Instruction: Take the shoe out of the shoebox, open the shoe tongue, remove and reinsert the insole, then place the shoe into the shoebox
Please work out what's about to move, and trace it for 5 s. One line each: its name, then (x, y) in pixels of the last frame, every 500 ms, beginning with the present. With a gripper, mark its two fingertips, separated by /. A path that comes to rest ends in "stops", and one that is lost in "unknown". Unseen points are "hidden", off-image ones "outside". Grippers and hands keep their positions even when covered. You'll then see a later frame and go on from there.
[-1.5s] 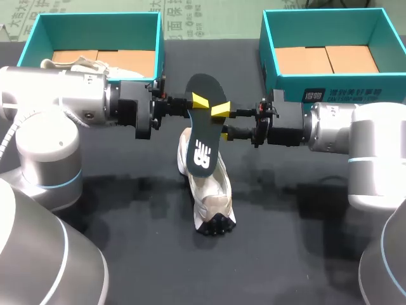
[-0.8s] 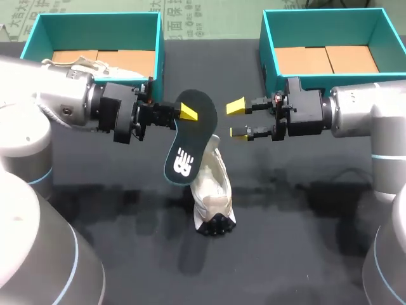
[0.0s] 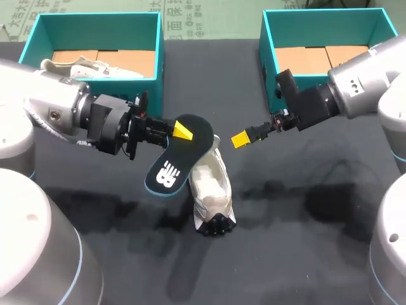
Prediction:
black insole with white logo: (182, 154) (184, 163) (185, 172) (188, 180) (193, 182) (197, 185) (197, 191) (199, 195) (198, 199) (200, 197) (205, 189)
robot's left gripper: (191, 138)/(191, 140) (186, 167)/(185, 170) (190, 171)/(190, 174) (198, 180)/(197, 183) (205, 184)/(204, 186) (206, 183)/(206, 185) (205, 187)/(204, 189) (207, 189)/(207, 192) (205, 193)/(204, 195) (203, 192)/(203, 194) (209, 186)/(209, 189)
robot's right gripper: (233, 143)/(243, 140) (239, 180)/(248, 161) (237, 181)/(245, 158) (241, 195)/(246, 167) (243, 195)/(242, 164) (239, 198)/(235, 166) (240, 201)/(234, 170) (239, 203)/(232, 173) (238, 203)/(232, 173) (238, 199)/(233, 170) (237, 199)/(232, 170)

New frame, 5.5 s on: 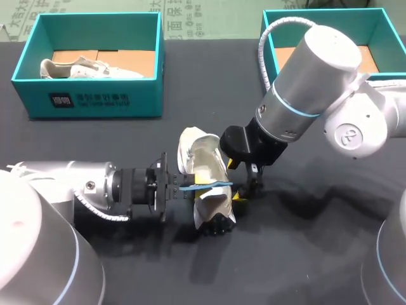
robot's left gripper: (213, 185)/(213, 187) (216, 184)/(216, 186) (217, 183)/(217, 185) (210, 185)/(210, 187) (211, 184)/(211, 186) (210, 183)/(210, 189) (212, 181)/(212, 189) (217, 182)/(217, 185) (215, 185)/(215, 187) (214, 184)/(214, 186) (218, 177)/(218, 187)

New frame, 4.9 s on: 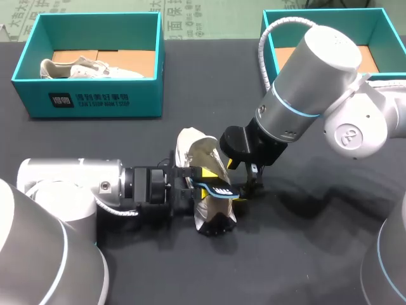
black insole with white logo: (214, 182) (212, 178) (209, 175) (210, 173) (211, 172) (210, 172) (208, 172) stops
robot's left gripper: (217, 177)/(217, 187) (221, 181)/(221, 184) (214, 184)/(214, 186) (217, 182)/(217, 186) (222, 177)/(222, 187) (214, 184)/(214, 186) (215, 183)/(214, 185) (219, 175)/(219, 186) (219, 183)/(219, 185) (214, 184)/(214, 186) (222, 176)/(221, 189)

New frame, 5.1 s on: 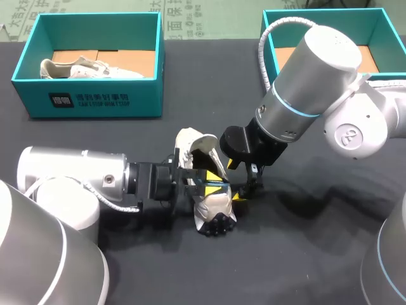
robot's left gripper: (221, 179)/(221, 187) (215, 185)/(215, 187) (215, 174)/(213, 189) (214, 177)/(210, 193) (210, 177)/(202, 192) (192, 174)/(181, 189) (168, 161)/(153, 172) (153, 164)/(153, 164) (161, 164)/(161, 164) (181, 173)/(181, 173) (198, 185)/(197, 185)
robot's right gripper: (236, 199)/(231, 170) (236, 199)/(231, 170) (236, 199)/(231, 170) (239, 199)/(234, 170) (267, 194)/(262, 165) (284, 191)/(278, 162) (284, 191)/(278, 162) (293, 188)/(288, 159) (302, 194)/(299, 164) stops

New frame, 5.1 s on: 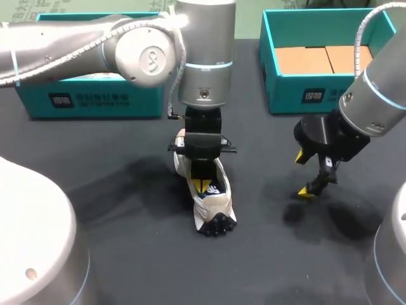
robot's left gripper: (201, 188)/(201, 188) (208, 194)/(208, 194) (209, 202)/(209, 202) (217, 201)/(216, 201) (209, 211)/(209, 211) (209, 198)/(209, 198) (210, 189)/(210, 189) (208, 182)/(207, 182) (217, 179)/(191, 182) (224, 174)/(190, 180) (224, 177)/(189, 181)

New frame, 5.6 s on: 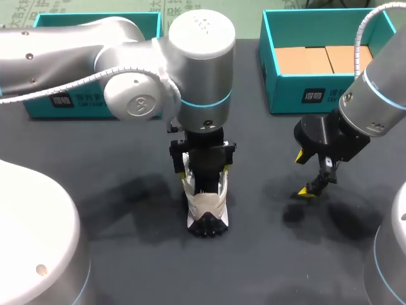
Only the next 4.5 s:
robot's left gripper: (221, 167)/(186, 173) (221, 155)/(186, 161) (220, 130)/(187, 137) (210, 132)/(199, 134) (205, 156)/(197, 156) (208, 157)/(200, 157) (218, 165)/(210, 166) (216, 172)/(207, 173) (213, 162)/(195, 166) (213, 166)/(182, 185)

